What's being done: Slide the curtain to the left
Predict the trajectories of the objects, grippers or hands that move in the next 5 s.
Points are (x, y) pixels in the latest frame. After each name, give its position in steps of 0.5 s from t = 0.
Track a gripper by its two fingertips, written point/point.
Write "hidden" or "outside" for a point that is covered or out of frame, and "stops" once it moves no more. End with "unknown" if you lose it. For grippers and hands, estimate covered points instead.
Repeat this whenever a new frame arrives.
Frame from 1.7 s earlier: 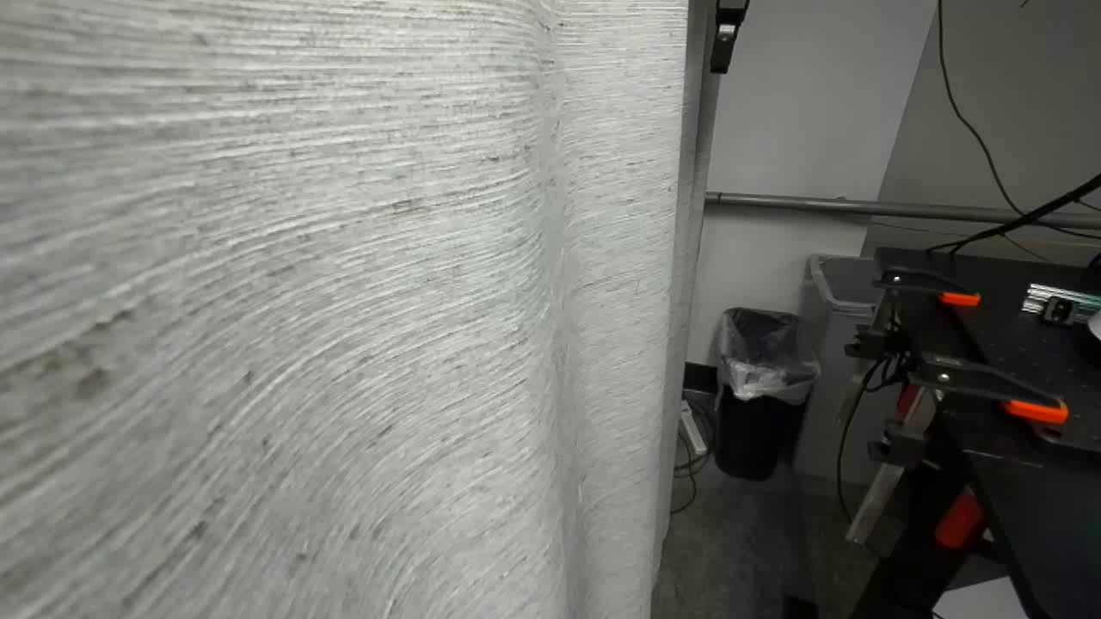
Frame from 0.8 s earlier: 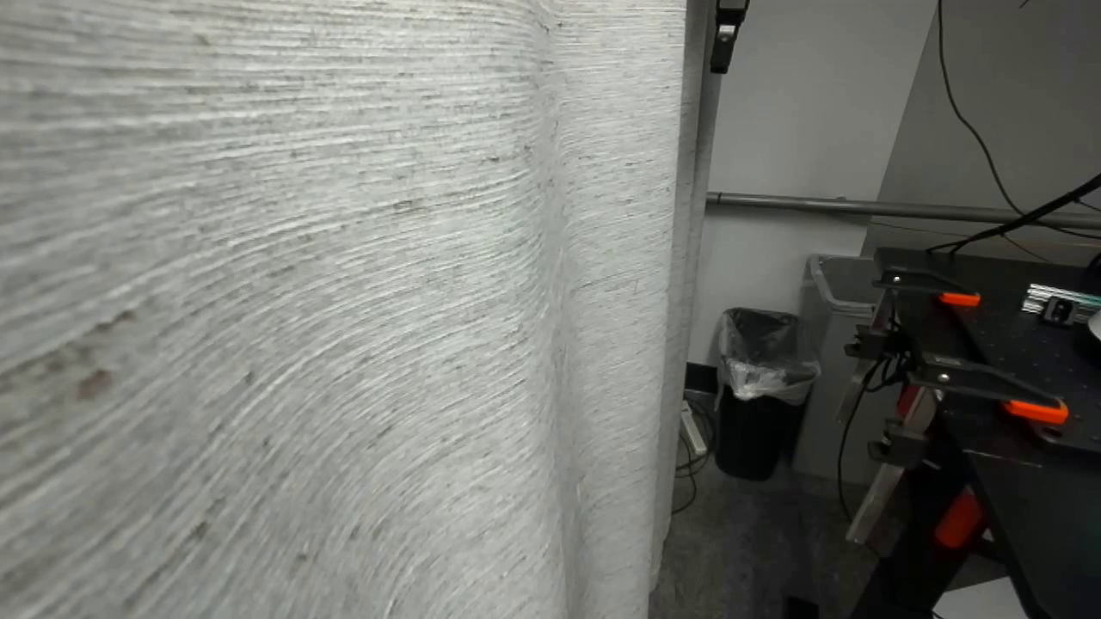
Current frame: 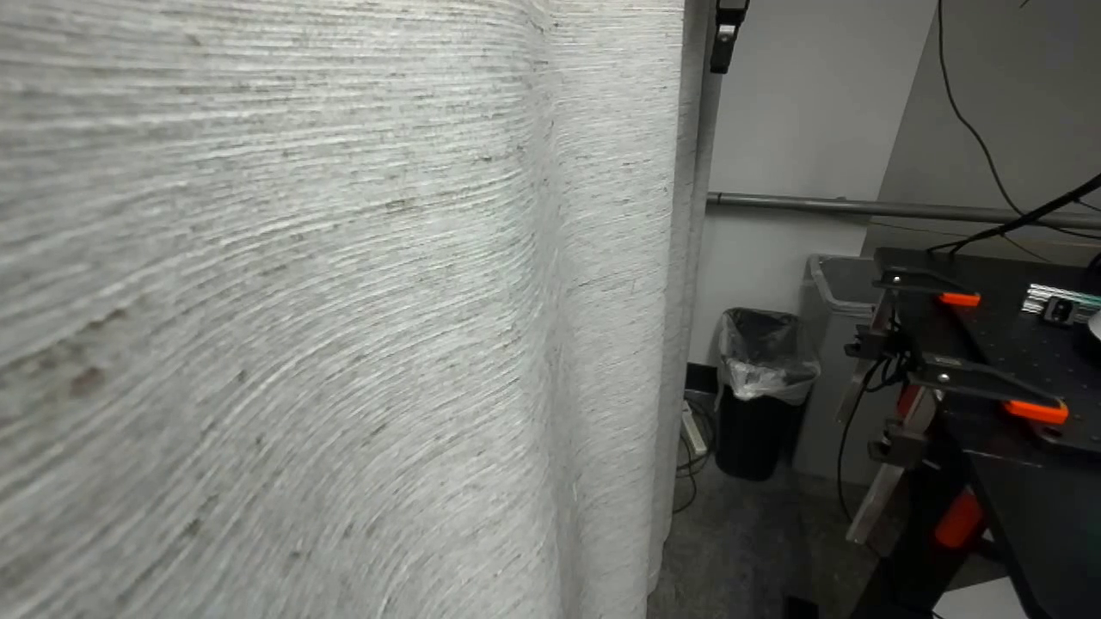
gripper: (720, 73)/(721, 69) (723, 72)/(724, 70) (755, 56)/(750, 59) (773, 37)/(765, 45) outside/(736, 7) outside outside outside outside outside outside

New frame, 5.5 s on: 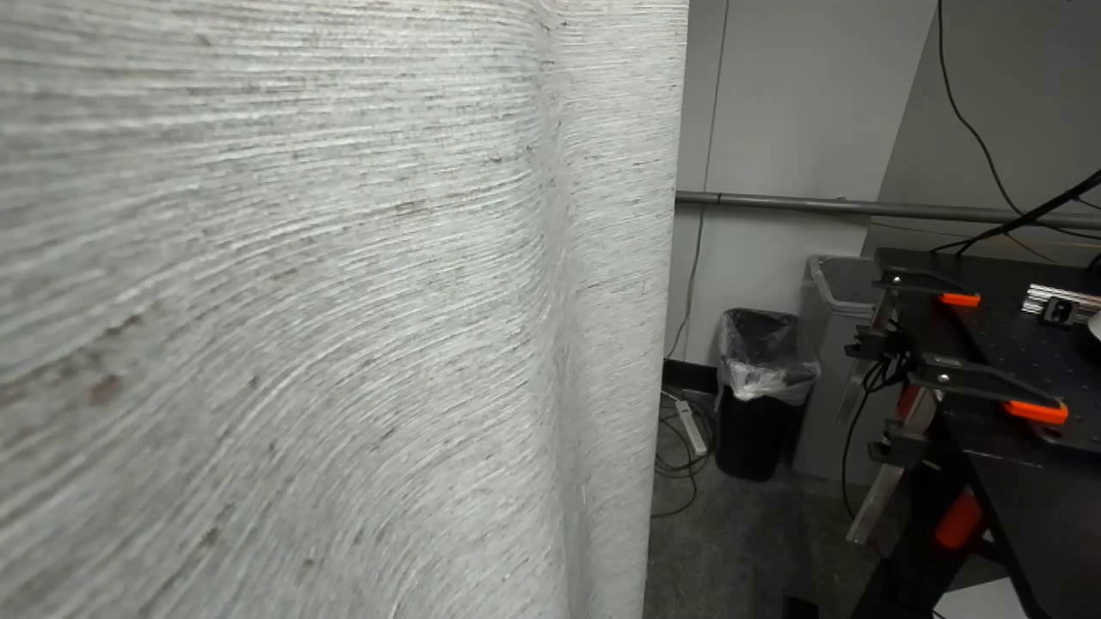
light grey textured curtain: (334, 304) (355, 303) (391, 303) (465, 306) (540, 309) (550, 309) (550, 309) (550, 309) (513, 304) (451, 302) (385, 303)

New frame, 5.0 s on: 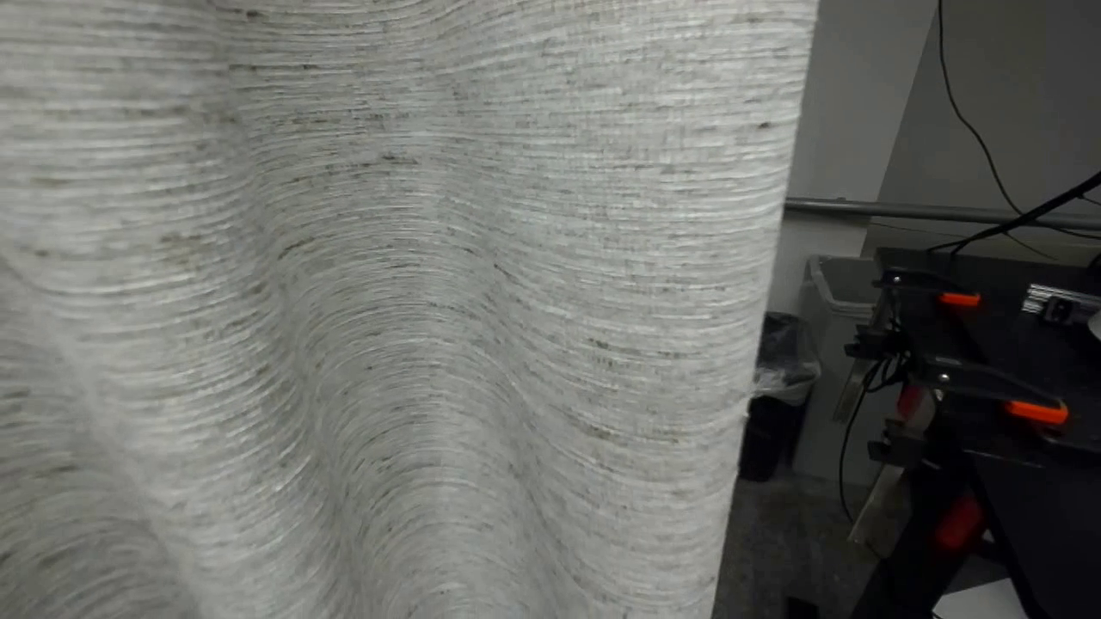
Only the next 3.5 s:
light grey textured curtain: (385, 303) (355, 303) (343, 303) stops
gripper: outside (722, 259)/(809, 326) (739, 243)/(842, 307) (700, 157)/(753, 192) (679, 99)/(689, 118) (681, 85)/(680, 99) (680, 65)/(668, 71) (672, 64)/(653, 69)

